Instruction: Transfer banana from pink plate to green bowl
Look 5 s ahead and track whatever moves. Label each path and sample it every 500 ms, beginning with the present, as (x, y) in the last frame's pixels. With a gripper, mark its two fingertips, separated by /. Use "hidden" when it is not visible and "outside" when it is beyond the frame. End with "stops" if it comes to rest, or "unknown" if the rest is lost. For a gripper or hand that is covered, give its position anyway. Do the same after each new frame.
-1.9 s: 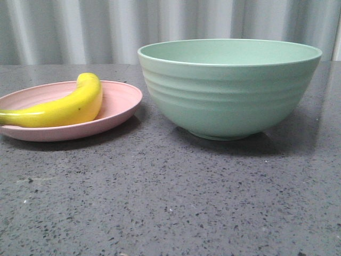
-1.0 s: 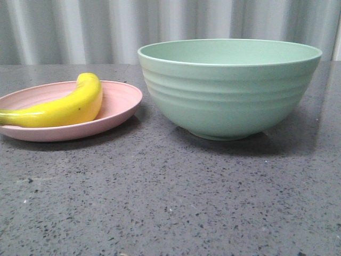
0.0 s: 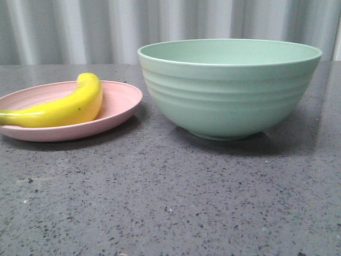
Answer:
yellow banana: (64, 107) (64, 107) (64, 107) (64, 107) (64, 107) (64, 107) (64, 107) (64, 107) (64, 107) (65, 105) (90, 41)
left gripper: outside outside outside outside outside outside outside (59, 56)/(37, 56) (92, 107)/(61, 97) (87, 111)/(67, 97) (125, 38)/(98, 27)

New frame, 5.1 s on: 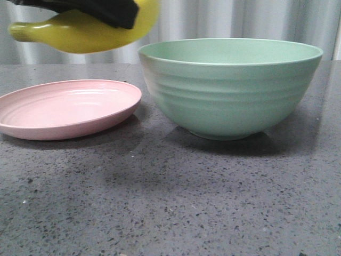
yellow banana: (95, 28) (140, 27) (141, 23) (154, 24) (192, 38) (222, 60) (234, 67) (242, 56) (256, 64) stops
left gripper: (132, 23)/(104, 13) (186, 19)/(149, 5) (193, 12)/(155, 0) outside outside outside outside outside outside outside outside
right gripper: outside outside (194, 0)/(216, 12) outside (221, 0)/(253, 3) (217, 10)/(252, 16) (221, 15)/(257, 21) (242, 0)/(273, 2) outside outside outside

